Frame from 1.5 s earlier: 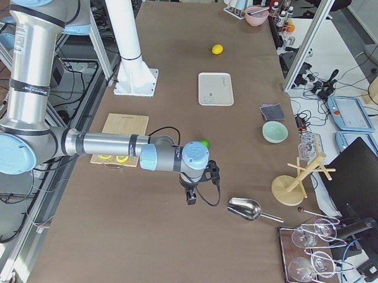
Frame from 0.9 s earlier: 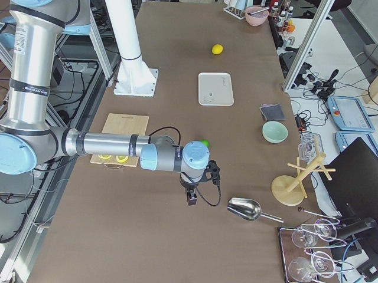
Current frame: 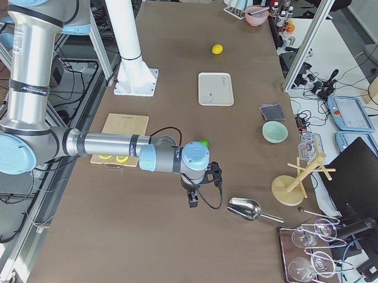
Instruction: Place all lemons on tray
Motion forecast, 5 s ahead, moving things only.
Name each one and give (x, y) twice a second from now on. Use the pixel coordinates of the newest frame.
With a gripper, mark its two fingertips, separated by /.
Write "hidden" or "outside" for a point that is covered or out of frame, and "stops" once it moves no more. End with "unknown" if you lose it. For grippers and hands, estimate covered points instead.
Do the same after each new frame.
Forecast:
robot's left gripper: outside/(213, 5) outside/(213, 4) outside/(213, 3) outside/(212, 3) outside/(212, 3) outside/(214, 4) (213, 11)/(215, 14) (212, 27)/(215, 31) (214, 39)/(217, 44) (215, 46)/(218, 51) (215, 48)/(218, 53)
robot's right gripper: (188, 182)/(191, 203) (187, 184)/(190, 205) (192, 188)/(195, 209) (192, 188)/(196, 209) (193, 186)/(196, 207) (196, 179)/(200, 200) (202, 166)/(205, 185) (202, 151)/(204, 168) (199, 143)/(201, 160) (197, 139)/(201, 155) (195, 137)/(199, 152)

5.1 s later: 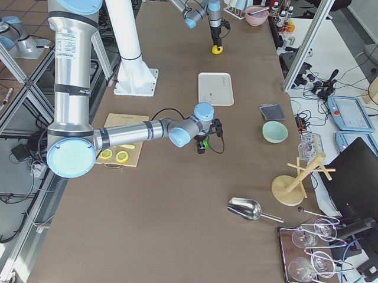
yellow lemon: (217, 49) (219, 50) (220, 52) (214, 61) (209, 68) hidden hidden hidden hidden hidden (209, 77)
green lemon: (204, 144) (203, 145) (202, 146) (202, 146) (202, 141) (205, 120) (209, 99) (211, 90) (212, 92) (212, 93) hidden
robot's left gripper: (215, 49)/(218, 54) (216, 52)/(218, 55) (218, 54)/(222, 57) (212, 63)/(216, 66) (207, 72)/(210, 76) (206, 77)/(210, 81) (208, 73)/(212, 77) (210, 63)/(214, 66) (211, 59)/(214, 63) (213, 55)/(217, 58) (215, 35)/(216, 40)
robot's right gripper: (195, 137)/(199, 152) (195, 136)/(199, 151) (200, 137)/(204, 151) (202, 141)/(205, 151) (204, 137)/(206, 146) (215, 111)/(216, 119) (212, 89)/(212, 96) (212, 86)/(211, 93) (213, 88)/(212, 95) (216, 87)/(214, 98) (218, 109)/(218, 123)

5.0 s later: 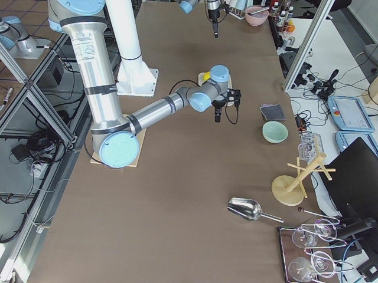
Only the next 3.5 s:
robot's left gripper: (215, 36)/(216, 41) (217, 15)/(215, 21) (215, 8)/(212, 14) (214, 7)/(212, 12) (214, 5)/(212, 10) (214, 4)/(212, 9) stops
robot's right gripper: (218, 108)/(218, 121) (212, 146)/(214, 162) (200, 177)/(202, 197) (195, 180)/(197, 200) (195, 176)/(196, 196) (195, 172)/(197, 193) (194, 168)/(197, 188) (191, 172)/(193, 192)

